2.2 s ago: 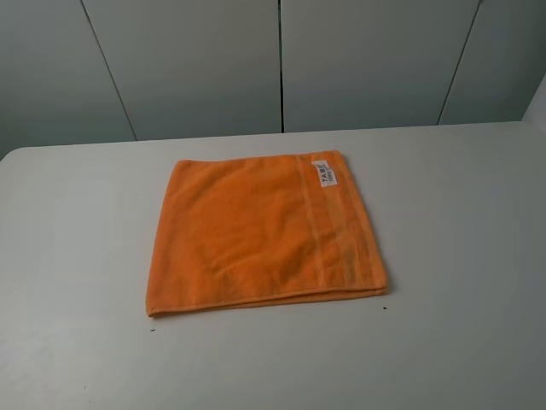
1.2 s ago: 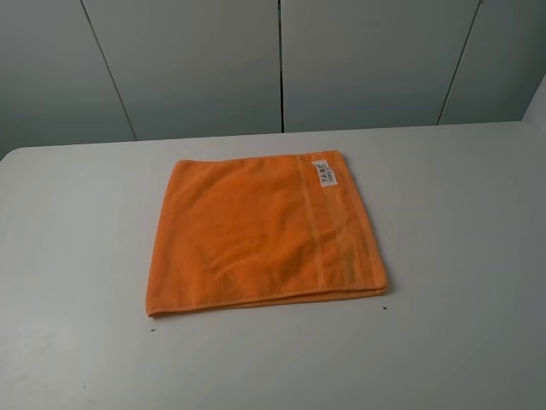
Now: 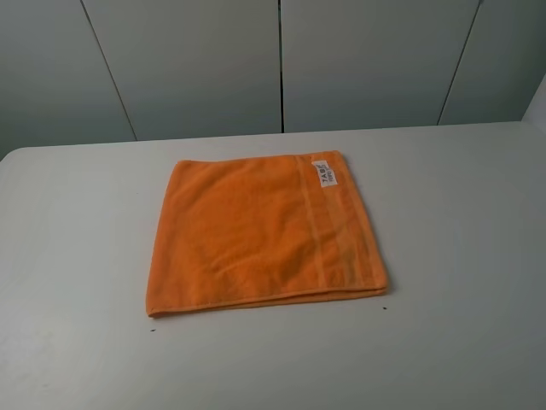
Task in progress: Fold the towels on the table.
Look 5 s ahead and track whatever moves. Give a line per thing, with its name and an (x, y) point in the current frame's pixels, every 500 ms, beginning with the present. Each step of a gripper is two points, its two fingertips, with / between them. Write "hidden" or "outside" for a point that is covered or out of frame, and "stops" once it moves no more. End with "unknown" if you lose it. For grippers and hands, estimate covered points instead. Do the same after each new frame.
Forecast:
left gripper: outside outside (115, 259)/(113, 212) (140, 274)/(145, 224) (147, 287)/(151, 237) (149, 290)/(153, 239) (154, 288)/(157, 238) (170, 292)/(172, 240) (177, 307)/(178, 252) (172, 319)/(171, 262) (181, 327)/(181, 271)
right gripper: outside outside (415, 304)/(410, 230) (383, 313)/(366, 244) (371, 315)/(353, 250) (372, 321)/(353, 260) (372, 319)/(352, 259) stops

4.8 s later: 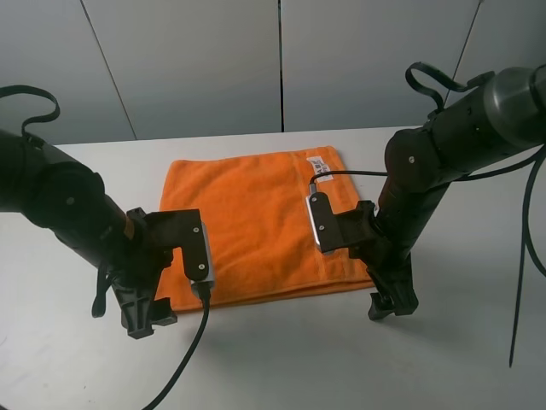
orange towel: (260, 228) (260, 228) (260, 228) (259, 228) (259, 229) (259, 232) (258, 232) (259, 222) (260, 208) (261, 193) (259, 182)
left gripper: (175, 320)/(171, 265) (183, 333)/(184, 277) (187, 338)/(190, 283) (194, 340)/(195, 286) (194, 331)/(195, 292) (194, 316)/(194, 304) (194, 313)/(194, 306) (189, 286)/(189, 280) (178, 238)/(178, 232) (167, 190)/(167, 184) (163, 163)/(163, 157)
right gripper: (370, 317)/(351, 257) (370, 317)/(350, 257) (368, 316)/(349, 257) (366, 316)/(348, 256) (362, 304)/(349, 260) (355, 281)/(351, 268) (353, 277)/(352, 269) (353, 263)/(352, 256) (353, 225)/(353, 217) (352, 181)/(352, 173) (341, 146)/(341, 138)

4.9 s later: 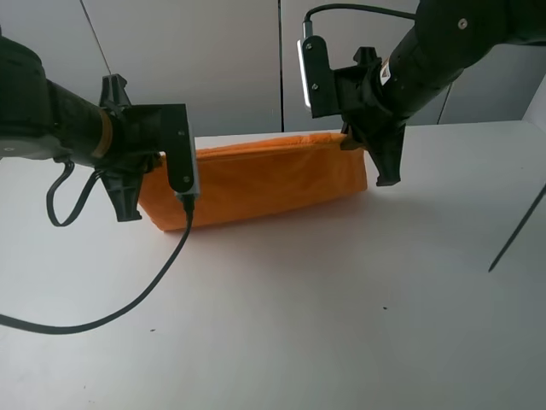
orange towel: (258, 182) (262, 182) (264, 177) (266, 180) (269, 181) (274, 179) (280, 178) (284, 177) stops
left gripper: (160, 164)/(160, 158) (174, 157)/(173, 151) (184, 143)/(183, 138) (193, 148)/(193, 143) (201, 154)/(200, 149) (205, 154)/(204, 148) (200, 158)/(199, 144) (198, 165)/(189, 144) (203, 166)/(174, 154) (209, 175)/(167, 171) (210, 191)/(170, 188)
right gripper: (341, 146)/(342, 138) (337, 144)/(338, 138) (334, 138)/(335, 132) (335, 149)/(335, 143) (336, 156)/(337, 150) (340, 155)/(341, 149) (347, 163)/(346, 145) (356, 167)/(363, 139) (364, 153)/(395, 140) (371, 149)/(420, 152) (359, 168)/(405, 176)

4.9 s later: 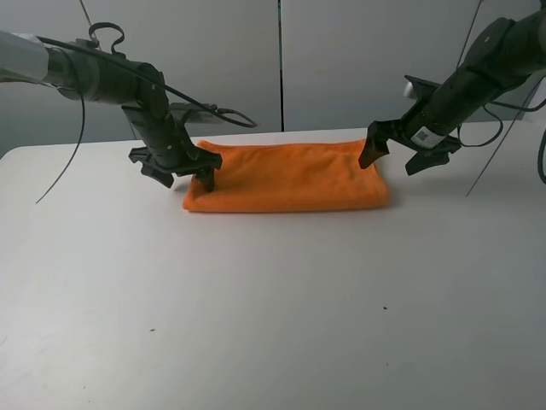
orange towel: (285, 177) (285, 177) (285, 177) (284, 177) (284, 177) (283, 177) (274, 177) (266, 178) (257, 179) (249, 179) (243, 179)
left gripper: (210, 190)/(170, 187) (211, 192)/(171, 190) (211, 192)/(172, 190) (211, 192)/(172, 190) (211, 192)/(172, 190) (212, 192)/(172, 190) (212, 192)/(173, 189) (212, 192)/(173, 188) (212, 192)/(173, 188) (212, 192)/(173, 188) (207, 180)/(168, 176)
right gripper: (362, 168)/(408, 174) (352, 169)/(397, 180) (354, 169)/(398, 178) (348, 174)/(384, 177) (342, 178)/(370, 175) (335, 182)/(356, 173) (318, 175)/(340, 169) (301, 169)/(324, 165) (283, 164)/(307, 163) (260, 164)/(284, 167) (238, 161)/(264, 170)

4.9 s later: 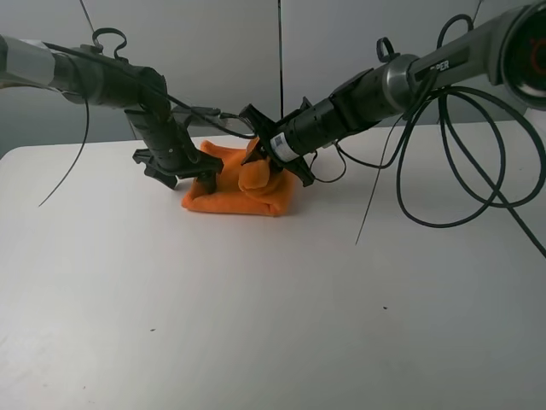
left gripper: (212, 192)/(173, 188) (193, 143)/(150, 139) (174, 93)/(127, 90) (163, 61)/(115, 57) (137, 30)/(83, 29) (68, 13)/(34, 12) (11, 11)/(0, 9) outside outside outside outside
right gripper: (242, 164)/(266, 169) (226, 153)/(256, 173) (210, 142)/(246, 177) (174, 147)/(218, 183) (208, 116)/(256, 144) (340, 89)/(408, 99) (456, 77)/(539, 73) outside outside outside outside

